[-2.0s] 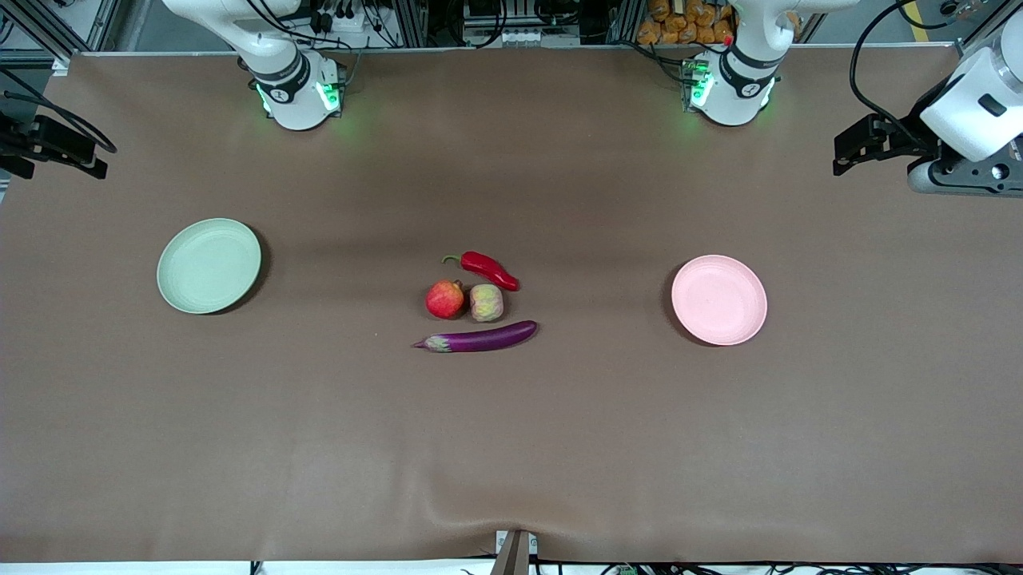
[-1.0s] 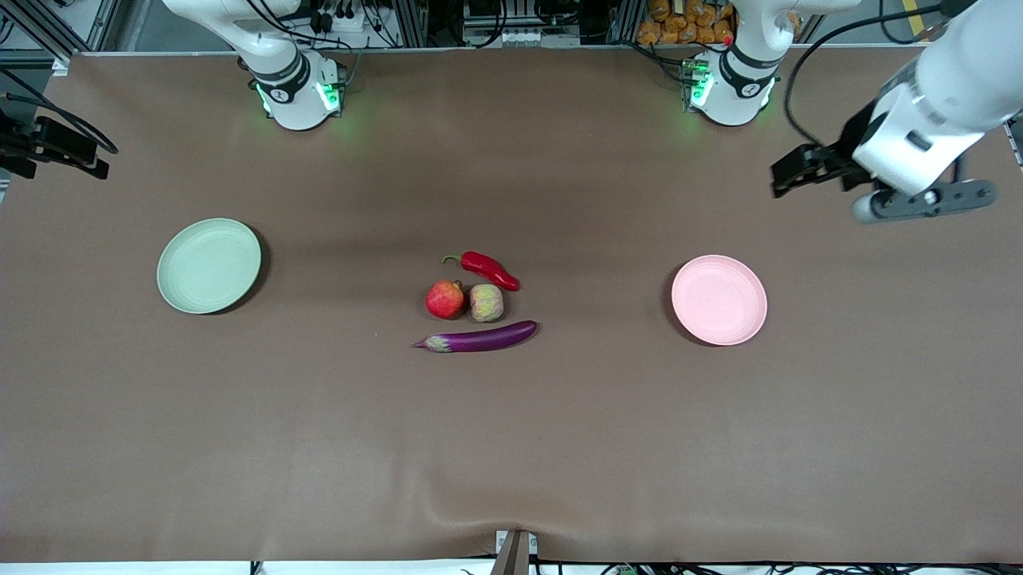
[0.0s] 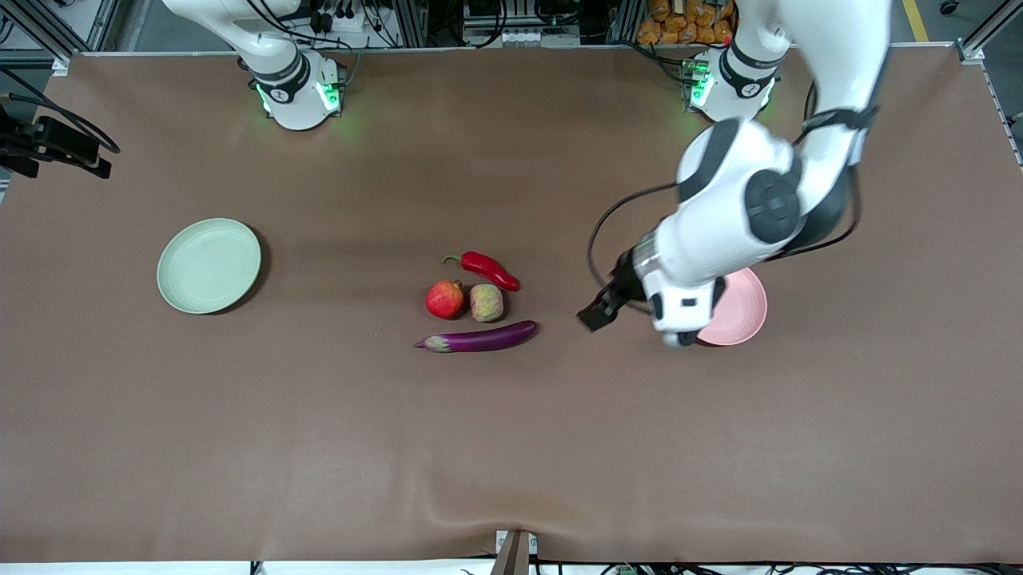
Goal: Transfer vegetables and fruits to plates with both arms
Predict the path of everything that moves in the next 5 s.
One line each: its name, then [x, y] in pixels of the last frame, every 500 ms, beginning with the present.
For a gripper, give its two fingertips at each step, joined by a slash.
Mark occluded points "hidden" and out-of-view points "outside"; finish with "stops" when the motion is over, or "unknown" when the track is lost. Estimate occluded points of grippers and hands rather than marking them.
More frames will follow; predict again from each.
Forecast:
purple eggplant: [480, 339] [480, 339] [480, 339] [480, 339] [480, 340] [486, 353] [529, 351] [588, 335] [643, 315] [697, 295] [731, 292]
robot's left gripper: [583, 319]/[612, 279] [524, 357]/[534, 314] [510, 359]/[509, 320] [506, 353]/[507, 315] [506, 350]/[506, 322] [509, 363]/[509, 345] [559, 375]/[557, 357] [633, 359]/[640, 341] [707, 336]/[720, 323] [714, 325]/[729, 313] [746, 310]/[765, 305]
robot's right gripper: [40, 171]/[107, 172] [41, 171]/[108, 171] [39, 171]/[105, 171] [39, 171]/[105, 172] [39, 171]/[105, 172] [62, 198]/[126, 199] [148, 262]/[206, 257] [180, 265]/[237, 263] [194, 261]/[249, 262] [245, 258]/[296, 268] [278, 256]/[327, 269]

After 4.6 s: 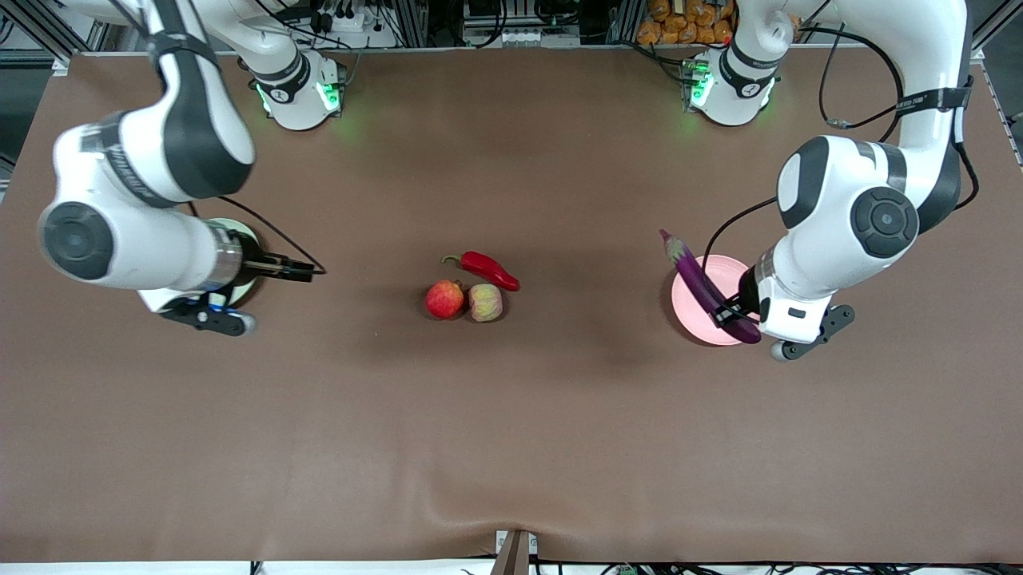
purple eggplant: [710, 291] [738, 292] [764, 294] hidden hidden [729, 290] [721, 289] stops
red pomegranate: [446, 299] [446, 299] [446, 299] [446, 299] [446, 299] [445, 298] [441, 296] [390, 290] [286, 277] [188, 265] [209, 262]
robot's left gripper: [716, 320]/[732, 310] [757, 309]/[777, 306] [754, 307]/[773, 309] [741, 306]/[759, 309] [731, 314]/[749, 316] [715, 315]/[733, 316] [708, 314]/[736, 315] [693, 319]/[738, 319] [656, 309]/[704, 300] [539, 281]/[574, 253] [462, 261]/[481, 226]
robot's right gripper: [261, 258]/[310, 270] [278, 256]/[328, 270] [303, 256]/[351, 271] [386, 278]/[425, 302] [405, 293]/[438, 320] [430, 291]/[458, 318] [430, 291]/[453, 313] [374, 284]/[403, 302] [253, 275]/[288, 284] [173, 268]/[203, 270] [168, 255]/[205, 258]

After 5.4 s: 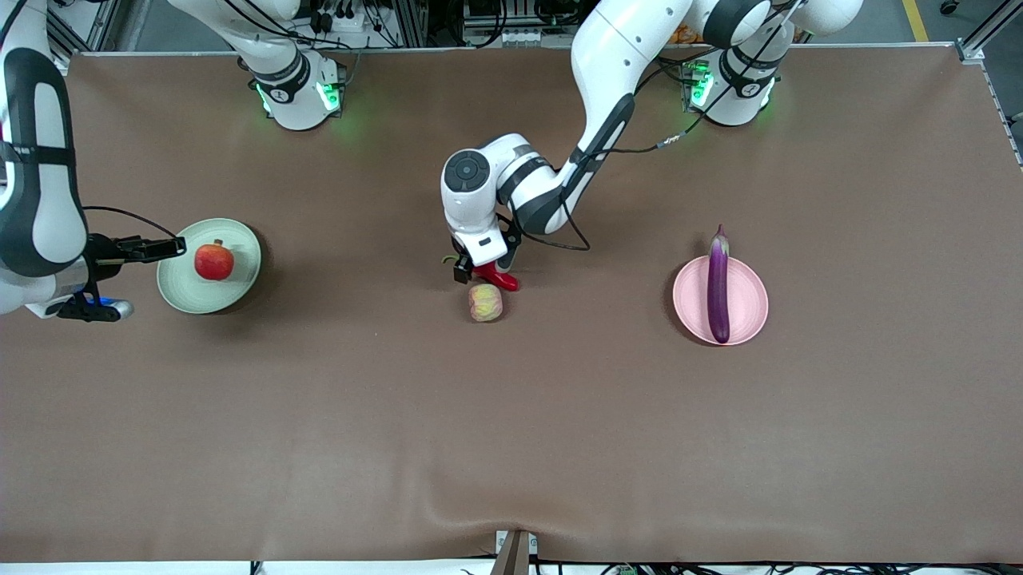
red chili pepper: [486, 272] [486, 272] [489, 260] [545, 275] [628, 308] [676, 303] hidden hidden [695, 294] stops
pale yellow-pink peach: [486, 302] [486, 302] [486, 302] [486, 302] [486, 302] [486, 302] [479, 299] [342, 276] [206, 252] [186, 244] [193, 240]
robot's left gripper: [467, 276]/[480, 241] [468, 279]/[479, 248] [466, 262]/[471, 247] [501, 246]/[511, 229] [604, 289]/[618, 275] [662, 279]/[680, 270] [691, 274]/[710, 268] [675, 276]/[713, 267] [691, 278]/[743, 273] [782, 251]/[844, 251] [837, 203]/[905, 208]
robot's right gripper: [142, 241]/[182, 242] [192, 238]/[234, 248] [239, 235]/[278, 255] [315, 244]/[352, 270] [415, 263]/[445, 297] [474, 278]/[497, 312] [476, 284]/[494, 311] [345, 257]/[376, 278] [188, 248]/[223, 254] [142, 237]/[174, 237] [131, 245]/[171, 243]

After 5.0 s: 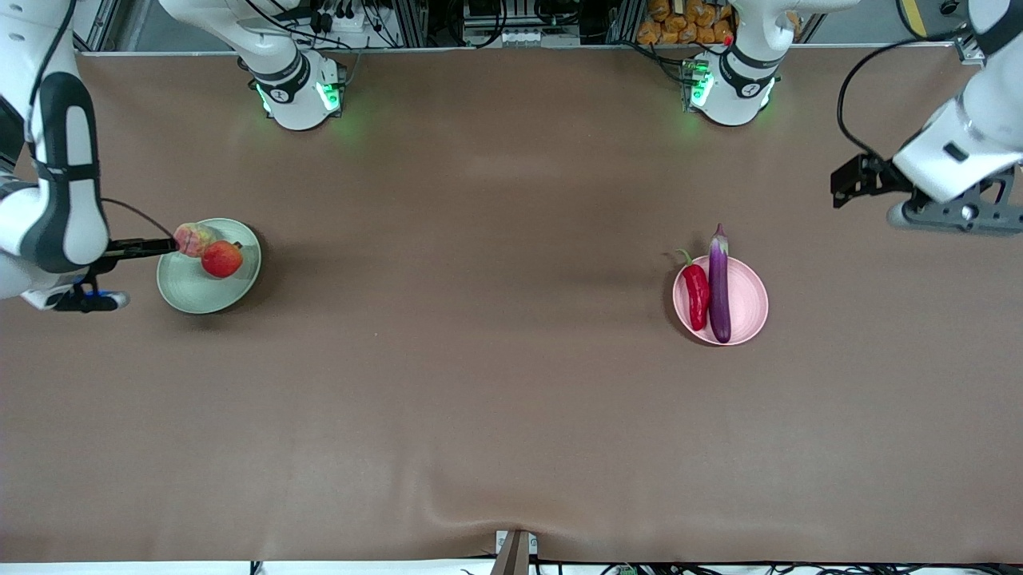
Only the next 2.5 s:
robot's right gripper: [131, 244]/[171, 243] [97, 292]/[152, 275] [51, 244]/[118, 229] [9, 164]/[80, 159] [42, 168]/[108, 164] [45, 167]/[111, 164]

